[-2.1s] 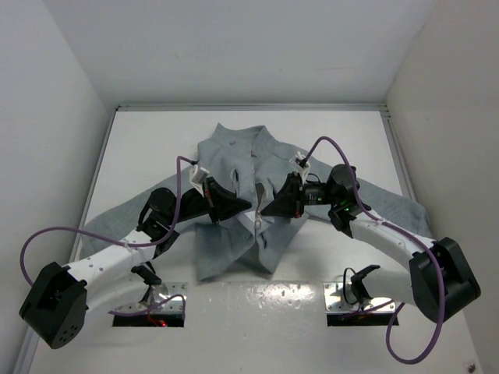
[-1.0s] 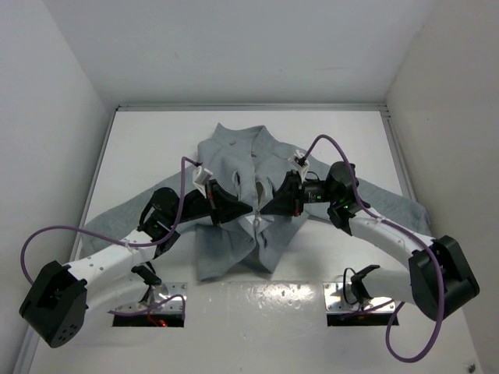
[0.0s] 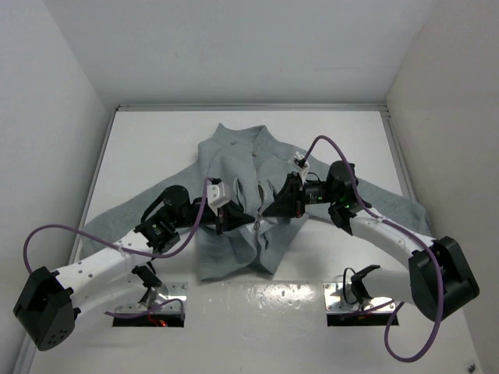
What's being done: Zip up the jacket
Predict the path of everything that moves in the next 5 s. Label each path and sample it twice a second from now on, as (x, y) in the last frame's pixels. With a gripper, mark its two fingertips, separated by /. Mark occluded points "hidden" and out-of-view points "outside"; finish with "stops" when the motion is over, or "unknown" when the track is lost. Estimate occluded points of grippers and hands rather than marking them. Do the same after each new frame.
robot's left gripper: (255, 218)/(255, 219) (249, 215)/(252, 233) (241, 214)/(244, 228) (248, 233)/(248, 246) (249, 228)/(250, 235) (253, 229)/(254, 237) (255, 228)/(256, 236) (256, 230)/(257, 235) stops
robot's right gripper: (263, 210)/(263, 209) (266, 215)/(266, 214) (266, 216)/(266, 215) (266, 216)/(266, 215) (265, 216)/(265, 215) (263, 219)/(263, 218) (262, 220)/(262, 219) stops

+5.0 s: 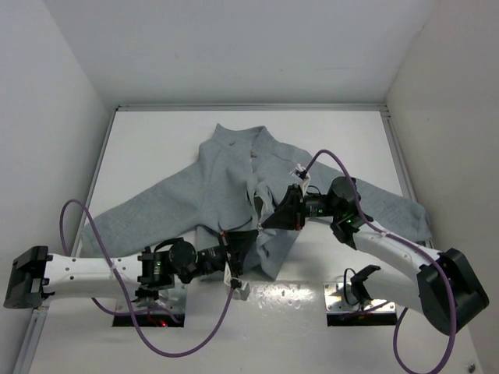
robot's left gripper: (259, 233)/(259, 233) (264, 243)/(264, 243) (277, 232)/(277, 232) (287, 227)/(287, 227) (292, 217)/(292, 217) (291, 211)/(291, 211) (289, 207)/(289, 207) (275, 191)/(275, 191) (258, 178)/(258, 178) (245, 172)/(245, 172) (278, 207)/(278, 207)
robot's right gripper: (262, 223)/(262, 222) (273, 232)/(273, 222) (292, 234)/(297, 224) (302, 234)/(306, 229) (290, 237)/(295, 232) (287, 226)/(292, 223) (292, 223)/(293, 223) (304, 234)/(304, 234) (311, 234)/(312, 234) (307, 237)/(323, 220) (294, 217)/(312, 204)

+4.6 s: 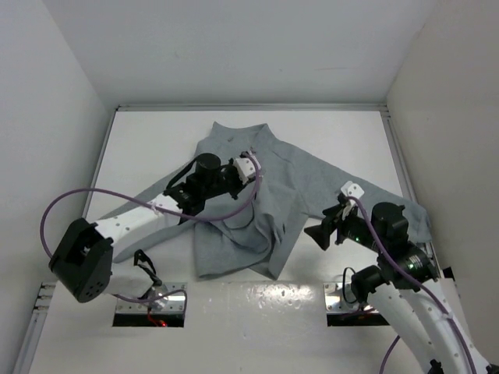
robot's left gripper: (255, 178)/(255, 178) (280, 210)/(280, 210) (280, 211)/(280, 211) (280, 211)/(280, 211) (281, 211)/(281, 212) (282, 210)/(282, 213) (279, 205)/(279, 205) (278, 195)/(278, 195) (240, 152)/(240, 152) (256, 144)/(256, 144) (218, 154)/(218, 154)
robot's right gripper: (305, 229)/(322, 212) (291, 218)/(308, 207) (280, 224)/(290, 217) (284, 223)/(285, 222) (284, 224)/(285, 222) (283, 223)/(284, 222) (284, 225)/(285, 223) (287, 228)/(288, 226) (286, 238)/(287, 236) (291, 229)/(292, 227) (280, 244)/(292, 224)

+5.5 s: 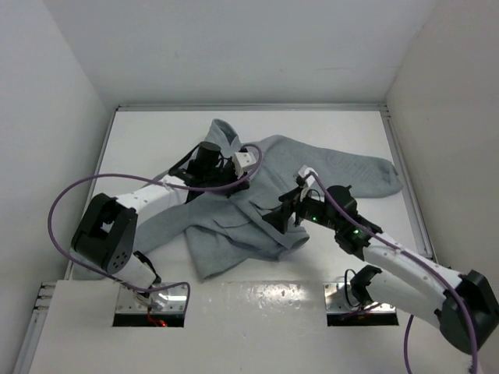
grey zip-up jacket: (240, 198) (240, 196) (240, 196) (244, 203) (248, 211) (249, 213) (247, 213) (246, 214) (246, 213) (245, 209) (245, 210)
robot's left gripper: (250, 186)/(250, 186) (240, 162)/(240, 162) (236, 158)/(236, 158) (236, 170)/(236, 170) (244, 191)/(244, 191) (237, 196)/(237, 196) (226, 229)/(226, 229) (226, 231)/(226, 231) (226, 230)/(226, 230) (230, 211)/(230, 211) (232, 195)/(232, 195)
robot's right gripper: (263, 216)/(278, 198) (240, 210)/(256, 192) (214, 167)/(229, 155) (242, 182)/(243, 180) (258, 219)/(259, 217) (264, 222)/(269, 214) (263, 200)/(274, 192) (246, 186)/(257, 180) (225, 171)/(226, 171) (210, 154)/(216, 147) (251, 181)/(258, 168)

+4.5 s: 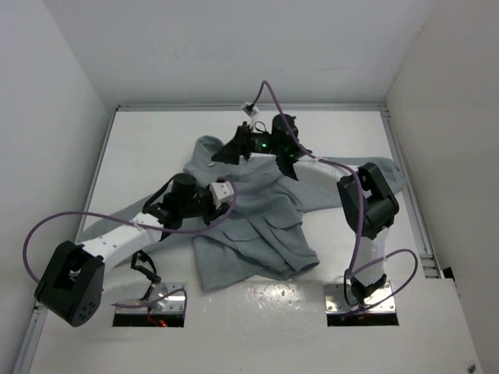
grey zip-up jacket: (245, 209) (245, 210) (246, 209) (247, 209) (251, 213) (254, 216) (253, 215) (253, 213) (253, 216) stops
robot's left gripper: (230, 210)/(230, 210) (233, 192)/(233, 192) (239, 185)/(239, 185) (239, 188)/(239, 188) (250, 190)/(250, 190) (249, 180)/(249, 180) (239, 159)/(239, 159) (229, 156)/(229, 156) (226, 185)/(226, 185) (231, 213)/(231, 213) (231, 198)/(231, 200)
robot's right gripper: (214, 155)/(220, 149) (248, 189)/(255, 174) (244, 217)/(258, 199) (236, 196)/(241, 191) (267, 214)/(268, 213) (285, 229)/(286, 227) (284, 218)/(285, 217) (279, 217)/(280, 216) (286, 232)/(287, 231) (291, 244)/(292, 243) (292, 245)/(293, 243)

